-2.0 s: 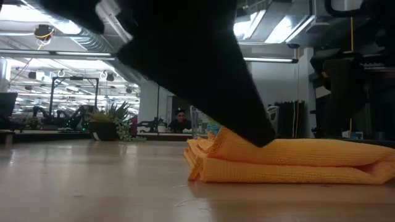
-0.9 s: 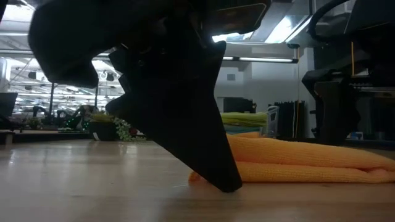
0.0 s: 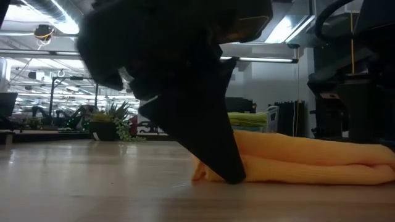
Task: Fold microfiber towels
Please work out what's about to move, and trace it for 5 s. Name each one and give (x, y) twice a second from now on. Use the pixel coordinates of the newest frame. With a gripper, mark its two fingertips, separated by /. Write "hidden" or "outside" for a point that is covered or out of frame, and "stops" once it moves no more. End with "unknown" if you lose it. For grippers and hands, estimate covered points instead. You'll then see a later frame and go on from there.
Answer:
orange microfiber towel: (295, 158) (290, 154) (330, 117) (373, 142) (369, 147) (371, 150) (375, 169) (376, 165) (374, 157) (371, 150) (365, 148)
robot's left gripper: (228, 168)/(235, 180) (235, 174)/(236, 174) (305, 93)/(306, 93) outside outside (356, 31)/(358, 28) (346, 58)/(375, 24) (351, 159)/(375, 154) (333, 178)/(354, 176) stops
robot's right gripper: (394, 189)/(346, 172) (388, 186)/(382, 185) outside outside outside outside outside outside (389, 115)/(386, 117) (355, 154)/(353, 154) (339, 159)/(332, 160)

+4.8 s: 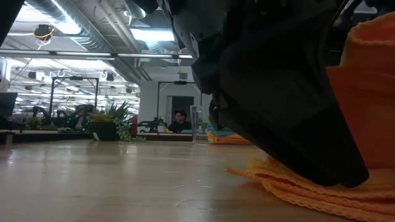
orange microfiber towel: (369, 148) (358, 147) (343, 147) (329, 163) (322, 170) (320, 170) (318, 170) (302, 166) (286, 159) (283, 155) (285, 155)
robot's left gripper: (332, 177)/(352, 175) (319, 134)/(335, 124) outside (345, 135)/(354, 134) (313, 159)/(318, 159) (312, 157)/(317, 158) (313, 157)/(319, 158) (295, 129)/(299, 128) (234, 150)/(234, 151) (257, 70)/(259, 68) (335, 138)/(339, 137)
robot's right gripper: (351, 165)/(346, 166) (341, 159)/(329, 161) (338, 158)/(325, 160) (332, 156)/(320, 158) (329, 138)/(316, 143) (363, 103)/(331, 109) (301, 136)/(292, 133) (288, 112)/(283, 110) (322, 107)/(303, 107) (290, 118)/(283, 114) (277, 139)/(268, 134)

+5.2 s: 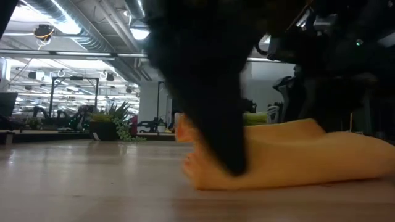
orange microfiber towel: (285, 155) (275, 152) (267, 151) (267, 151) (271, 151) (281, 152) (291, 152) stops
robot's left gripper: (247, 164)/(247, 164) (177, 152)/(177, 152) (220, 112)/(220, 112) (245, 138)/(245, 138) (240, 106)/(240, 106) (276, 164)/(276, 164) (254, 123)/(254, 123) (147, 100)/(147, 100) (193, 63)/(193, 63) (231, 100)/(232, 98) (226, 148)/(229, 151)
robot's right gripper: (290, 145)/(277, 140) (362, 162)/(332, 159) (361, 161)/(335, 156) (361, 165)/(337, 159) (362, 167)/(338, 159) (362, 166)/(339, 159) (376, 133)/(352, 131) (387, 74)/(381, 81) (362, 105)/(357, 123) (316, 117)/(316, 137) (292, 137)/(295, 167)

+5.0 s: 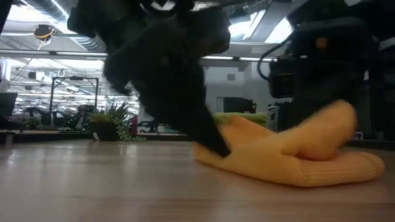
orange microfiber towel: (291, 151) (286, 142) (280, 141) (265, 83) (238, 58) (242, 93) (241, 101) (235, 106) (237, 110) stops
robot's left gripper: (226, 148)/(229, 151) (232, 159)/(236, 165) (232, 143)/(236, 146) (210, 49)/(213, 36) (211, 69)/(217, 61) (212, 75)/(219, 69) (214, 79)/(220, 73) (207, 83)/(213, 78) stops
robot's right gripper: (292, 137)/(295, 167) (255, 152)/(262, 179) (259, 166)/(259, 167) (249, 79)/(249, 80) (231, 61)/(230, 62) (236, 101)/(236, 102) (233, 102)/(232, 102) (227, 112)/(225, 113) (233, 113)/(227, 116) (224, 94)/(221, 96) (224, 80)/(227, 83)

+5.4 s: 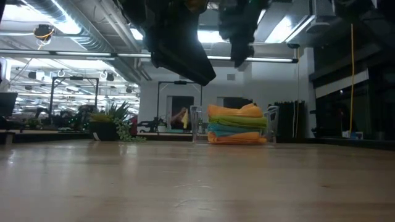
robot's left gripper: (207, 83)/(213, 78) (208, 82)/(212, 79) (186, 42)/(187, 35) (126, 13)/(121, 0) (94, 21)/(84, 9) (95, 34)/(87, 22) stops
robot's right gripper: (229, 61)/(233, 68) (245, 12)/(247, 22) outside outside outside (282, 6)/(278, 18) (293, 31)/(287, 41) (326, 23)/(311, 33) (338, 40)/(316, 46) stops

